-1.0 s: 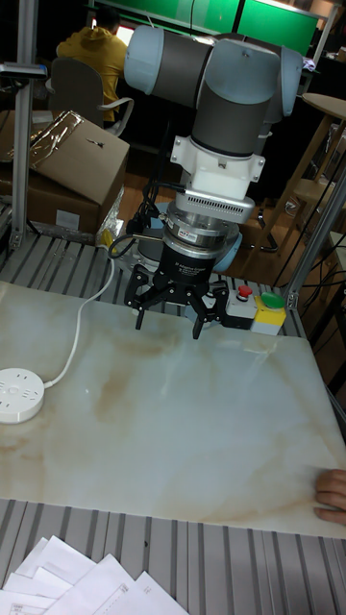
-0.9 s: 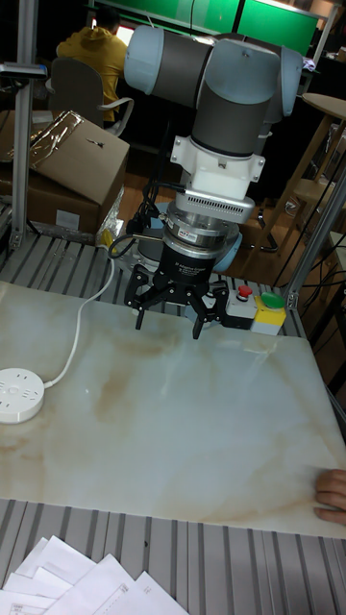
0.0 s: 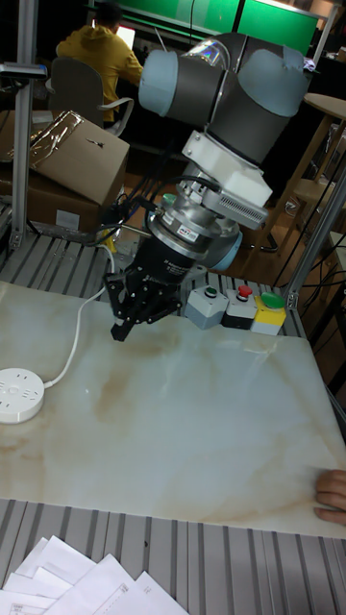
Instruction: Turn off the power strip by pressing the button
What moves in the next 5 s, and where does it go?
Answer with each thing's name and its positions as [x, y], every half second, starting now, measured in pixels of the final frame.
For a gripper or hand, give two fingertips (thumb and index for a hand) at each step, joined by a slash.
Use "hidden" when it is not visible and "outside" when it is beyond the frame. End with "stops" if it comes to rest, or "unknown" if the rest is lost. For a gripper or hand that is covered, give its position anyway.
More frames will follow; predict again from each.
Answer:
round white power strip: [14, 396] [14, 396] [14, 396] [14, 396] [14, 396] [14, 396] [14, 396] [14, 396] [34, 397] [135, 405] [135, 405]
black two-finger gripper: [117, 339]/[120, 339] [96, 341]/[99, 341] [76, 341]/[79, 341] [65, 333]/[68, 333] [61, 323]/[64, 323] [48, 336]/[52, 336] [36, 357]/[39, 356] [31, 352]/[34, 351] [34, 352]/[37, 351] [45, 363]/[48, 362] [97, 365]/[100, 364]
human hand on the left: outside outside outside outside outside outside [316, 382]/[307, 371] [163, 383]/[144, 363] [99, 389]/[74, 372] [191, 386]/[170, 377] [222, 393]/[209, 402]
human hand on the right: [334, 476]/[319, 482] [334, 476]/[319, 482] [334, 476]/[319, 482] [334, 476]/[319, 482] [335, 476]/[319, 482] [313, 453]/[298, 458] [276, 414]/[263, 418] [263, 399]/[251, 403] [262, 397]/[250, 401] [262, 398]/[251, 401] [260, 401]/[248, 405]

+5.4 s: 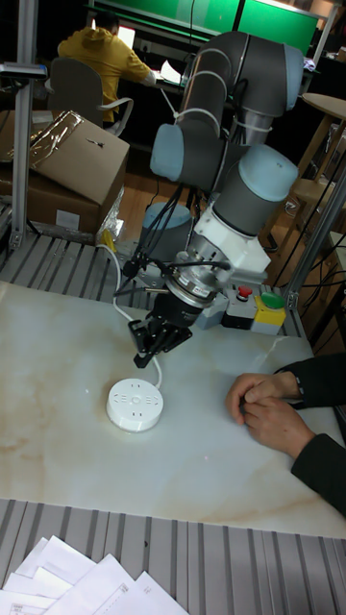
black two-finger gripper: [138, 366]/[142, 366] [142, 376]/[145, 375] [144, 390]/[147, 388] [139, 394]/[142, 392] [134, 395]/[136, 393] [132, 398]/[135, 395] [132, 399]/[134, 397] [132, 398]/[135, 396] [135, 391]/[137, 389] [138, 365]/[141, 364] [140, 349]/[143, 349]
human hand on the left: [247, 399]/[240, 422] [244, 400]/[237, 423] [243, 400]/[233, 423] stops

